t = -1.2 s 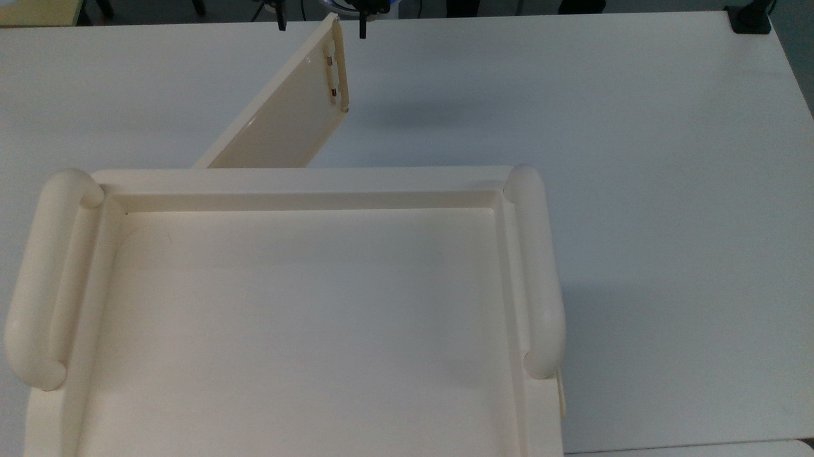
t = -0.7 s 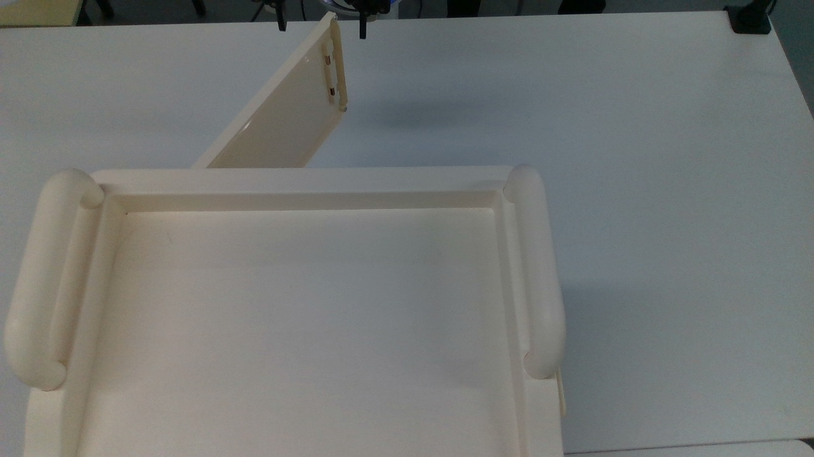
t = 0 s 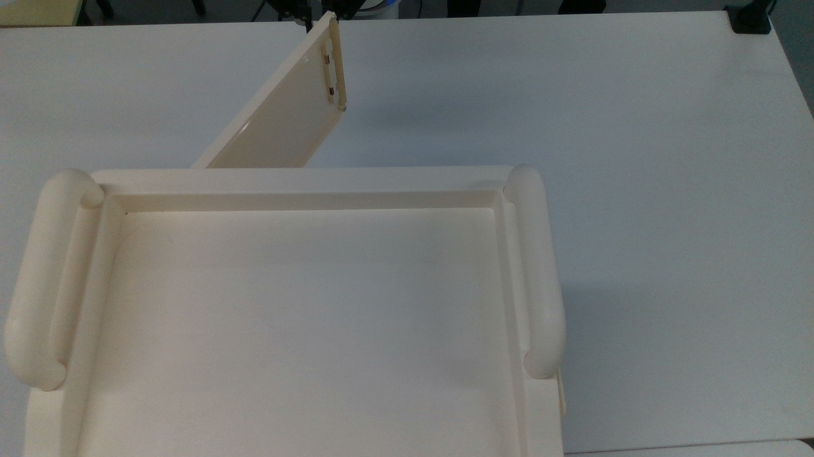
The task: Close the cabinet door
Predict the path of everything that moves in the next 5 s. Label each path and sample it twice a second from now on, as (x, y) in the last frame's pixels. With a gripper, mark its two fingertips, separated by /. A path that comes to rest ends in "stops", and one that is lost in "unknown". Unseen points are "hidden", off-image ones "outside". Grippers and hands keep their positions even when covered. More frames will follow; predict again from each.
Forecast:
cream cabinet door: (266, 141) (266, 141) (277, 149) (296, 167) (309, 182) hidden hidden hidden hidden hidden hidden
gripper: (314, 38)/(329, 39) (312, 44)/(312, 44) (293, 68)/(294, 68) (297, 109)/(298, 109) (309, 182)/(310, 182) (310, 190)/(311, 190) (305, 225)/(305, 225) (304, 225)/(305, 225) (314, 184)/(314, 184) (304, 90)/(305, 90) (296, 45)/(309, 46)

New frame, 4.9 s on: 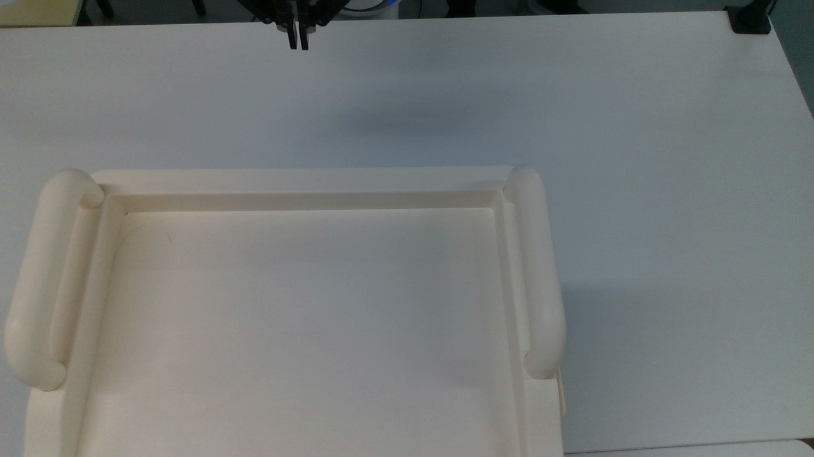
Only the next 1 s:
gripper: (299, 45)/(307, 45) (264, 39)/(323, 43) (254, 35)/(328, 40)

